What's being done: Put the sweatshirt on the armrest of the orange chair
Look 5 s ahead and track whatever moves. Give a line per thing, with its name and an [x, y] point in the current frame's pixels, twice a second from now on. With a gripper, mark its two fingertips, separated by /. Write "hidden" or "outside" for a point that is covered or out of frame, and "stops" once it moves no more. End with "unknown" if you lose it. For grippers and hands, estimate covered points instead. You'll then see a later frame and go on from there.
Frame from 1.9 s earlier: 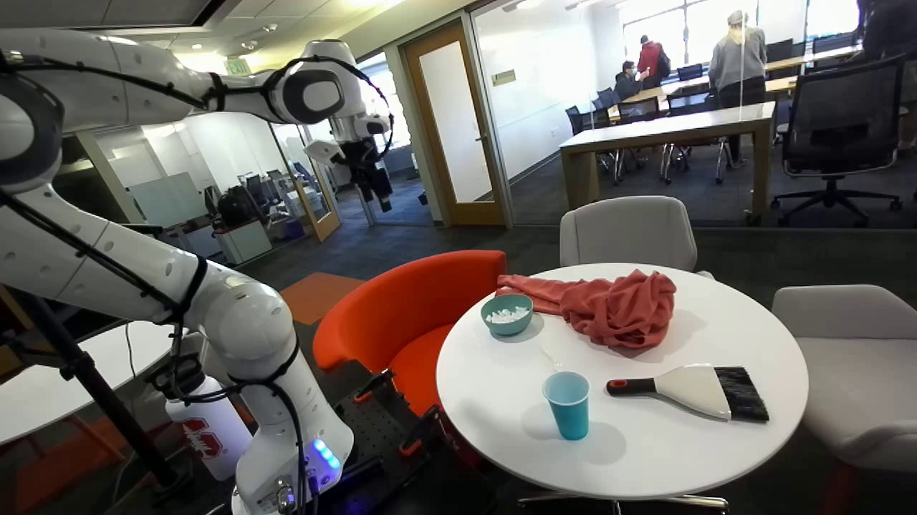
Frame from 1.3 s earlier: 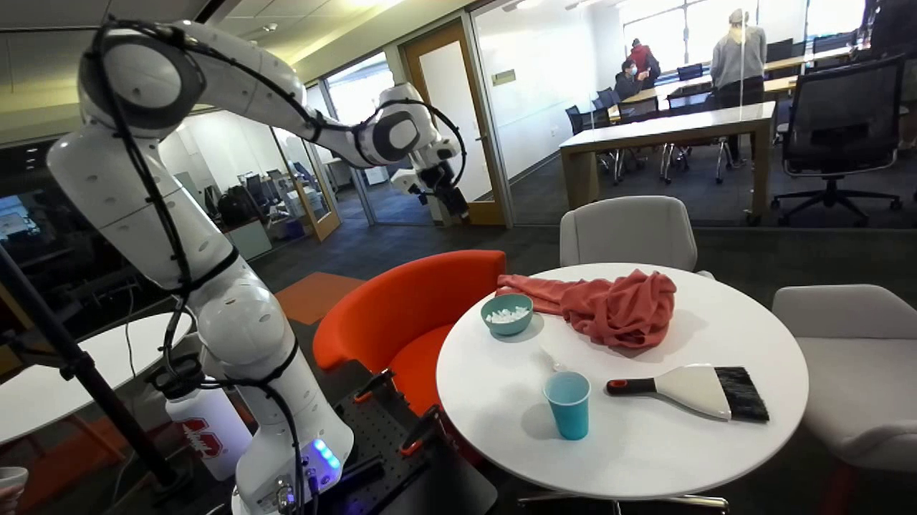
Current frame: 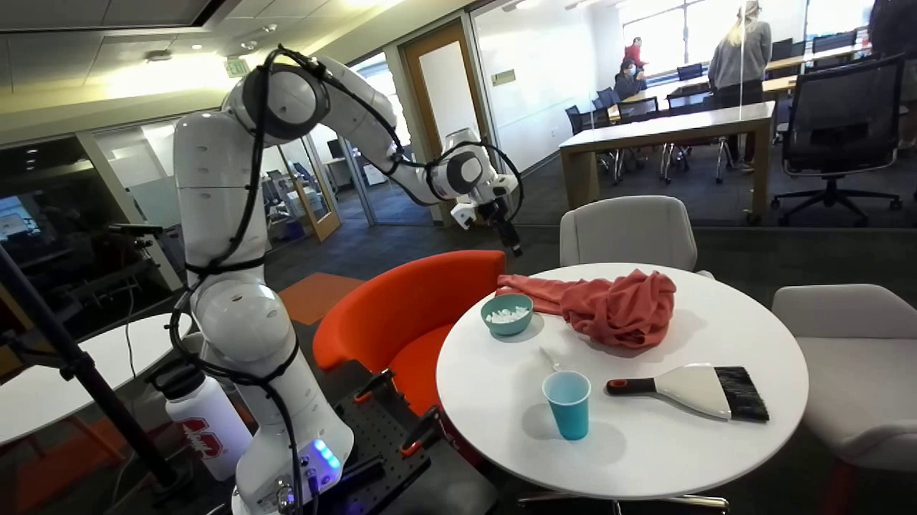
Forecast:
red sweatshirt: [608, 308] [608, 308] [608, 308] [608, 308] [608, 308] [608, 308] [608, 308] [609, 308] [607, 302] [600, 281] [592, 258]
gripper: [520, 254]/[509, 245] [547, 278]/[536, 268] [558, 296]/[547, 286] [561, 294]/[550, 285] [572, 297]/[560, 287] [588, 297]/[575, 288] [593, 297]/[585, 292] [592, 297]/[590, 297] [593, 274]/[592, 273] [587, 219]/[586, 218] [579, 172]/[578, 172]

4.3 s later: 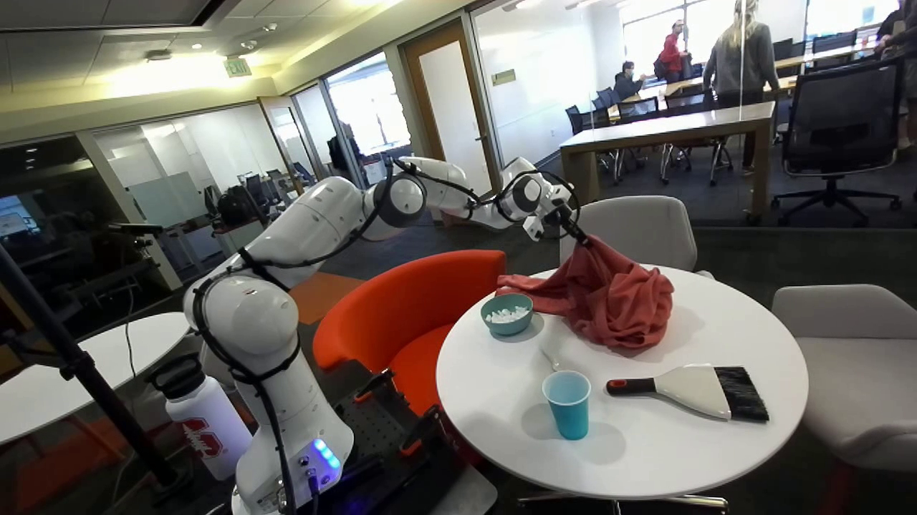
red sweatshirt: [605, 295] [595, 265] [590, 252] [584, 240] [556, 221] [509, 208] [471, 217] [452, 224] [438, 234] [409, 249] [365, 271]
gripper: [591, 244]/[590, 244] [583, 191]/[582, 190] [580, 178]/[579, 177] [576, 171]/[575, 171] [538, 115]/[537, 114] [484, 113]/[482, 113] [442, 122]/[440, 121] [434, 130]/[432, 129] [418, 140]/[416, 140] [354, 159]/[352, 158] [299, 182]/[297, 181]

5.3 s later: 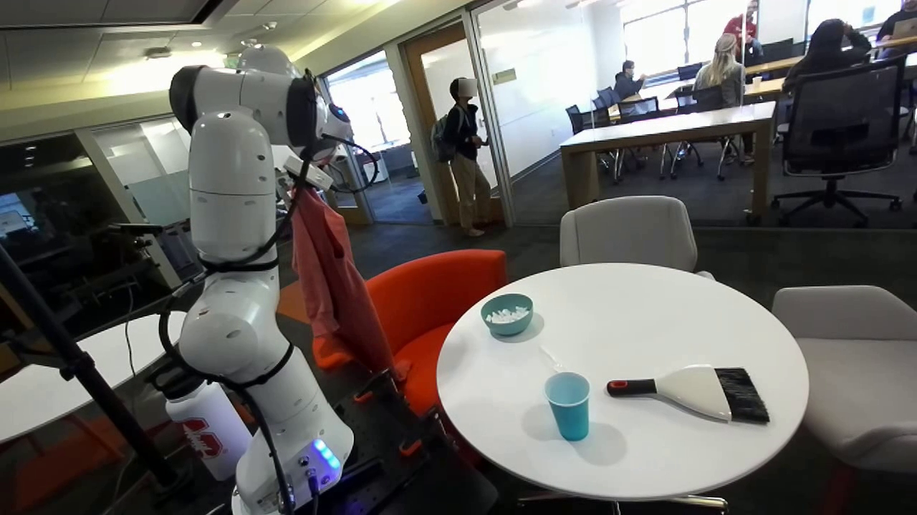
red sweatshirt: [335, 286] [330, 294] [318, 303] [316, 312] [318, 322] [322, 332] [326, 345] stops
gripper: [300, 188]/[297, 187] [290, 198]/[288, 197] [259, 224]/[256, 223] [270, 247]/[268, 246] [267, 258]/[265, 257] [263, 270]/[261, 269] [250, 302]/[248, 301] [270, 307]/[263, 305] [280, 292]/[259, 287] [279, 265]/[253, 257] [279, 251]/[253, 244]

